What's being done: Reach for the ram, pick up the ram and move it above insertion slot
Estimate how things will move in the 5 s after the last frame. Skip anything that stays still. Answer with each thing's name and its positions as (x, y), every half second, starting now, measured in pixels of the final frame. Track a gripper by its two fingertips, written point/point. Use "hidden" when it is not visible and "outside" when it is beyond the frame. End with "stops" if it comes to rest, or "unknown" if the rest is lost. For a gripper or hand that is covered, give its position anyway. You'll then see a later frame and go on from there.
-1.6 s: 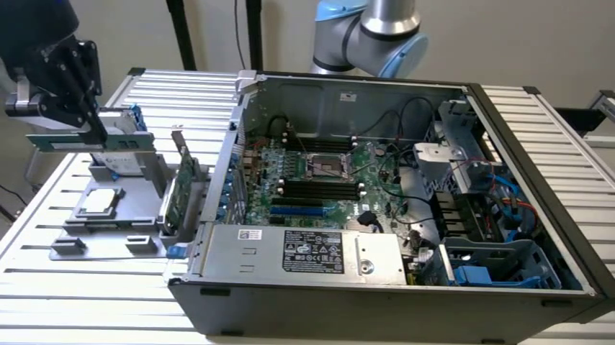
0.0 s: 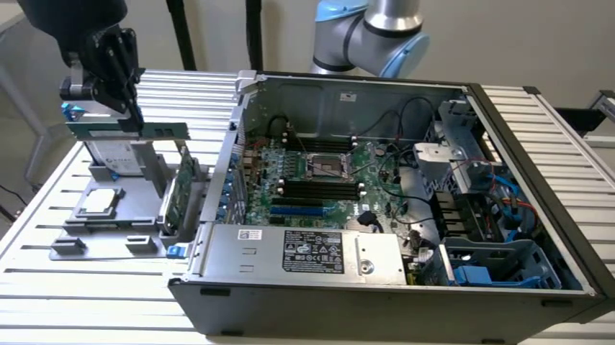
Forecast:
green RAM stick: (129, 131) (143, 128) (158, 126) (173, 125) (188, 124) (204, 122) (220, 120) (235, 118) (247, 115) (259, 112) (268, 109)
gripper: (154, 127)/(154, 128) (169, 124)/(169, 126) (185, 122)/(184, 124) (201, 121)/(201, 123) (217, 120)/(217, 121) (232, 118)/(232, 120) (248, 117)/(248, 119) (262, 115)/(262, 117) (274, 112)/(274, 114) (284, 108)/(284, 109) (293, 103)/(293, 104)

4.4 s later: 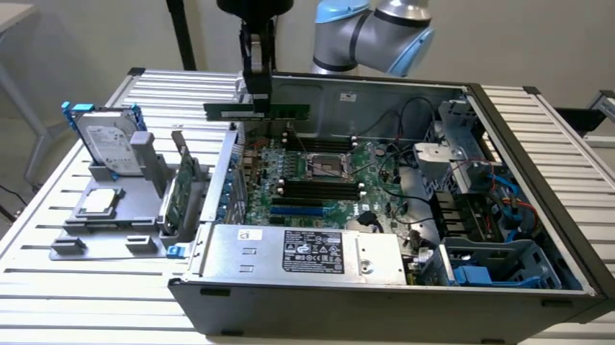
green RAM stick: (257, 112) (266, 109) (276, 107) (286, 104) (296, 101) (301, 100) (304, 100) (308, 99) (311, 99) (314, 98) (316, 97)
gripper: (282, 109)/(283, 110) (291, 104)/(292, 105) (300, 100)/(301, 102) (311, 99)/(312, 100) (319, 98)/(319, 99) (323, 98)/(323, 99) (326, 98)/(327, 99) (329, 98)/(329, 99) (331, 97)/(332, 98) (334, 96)/(334, 97) (336, 95)/(336, 96)

